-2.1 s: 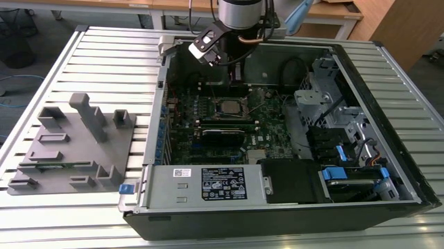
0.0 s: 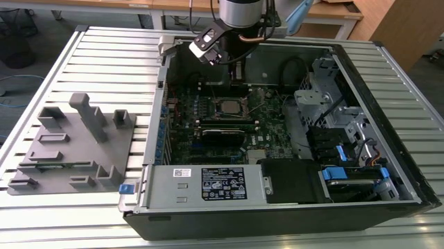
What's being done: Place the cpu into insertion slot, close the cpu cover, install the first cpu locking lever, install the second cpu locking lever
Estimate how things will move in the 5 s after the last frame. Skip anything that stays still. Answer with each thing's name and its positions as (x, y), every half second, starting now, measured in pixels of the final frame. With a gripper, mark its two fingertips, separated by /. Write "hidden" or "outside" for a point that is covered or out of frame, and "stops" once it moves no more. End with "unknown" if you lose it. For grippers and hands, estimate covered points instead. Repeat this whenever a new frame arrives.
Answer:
gripper: (235, 97)/(235, 97) (237, 97)/(237, 97) (240, 97)/(240, 97) (243, 97)/(243, 97) (247, 97)/(247, 97) (250, 97)/(250, 97) (251, 97)/(251, 97) (251, 97)/(251, 96) (251, 97)/(251, 96) (254, 97)/(254, 96) (258, 97)/(258, 96)

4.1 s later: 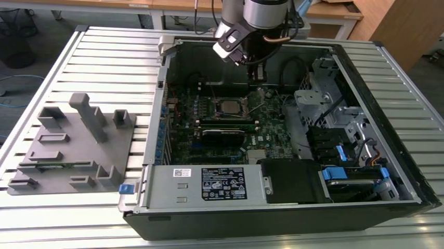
gripper: (252, 97)/(252, 96) (255, 97)/(255, 96) (259, 97)/(259, 96) (263, 97)/(263, 97) (267, 97)/(267, 97) (271, 97)/(271, 97) (273, 97)/(273, 97) (273, 97)/(273, 97) (273, 97)/(273, 97) stops

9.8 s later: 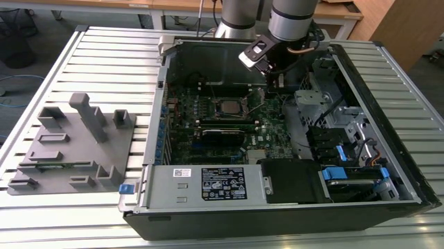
metal CPU socket cover: (255, 100) (254, 100) (249, 99) (245, 98) (243, 98) (240, 100) (235, 103) (231, 106) stops
gripper: (269, 103)/(269, 103) (266, 103)/(266, 103) (260, 103)/(260, 103) (255, 103)/(255, 103) (252, 103)/(252, 103) (249, 103)/(249, 103) (249, 103)/(249, 103) (248, 103)/(248, 103) stops

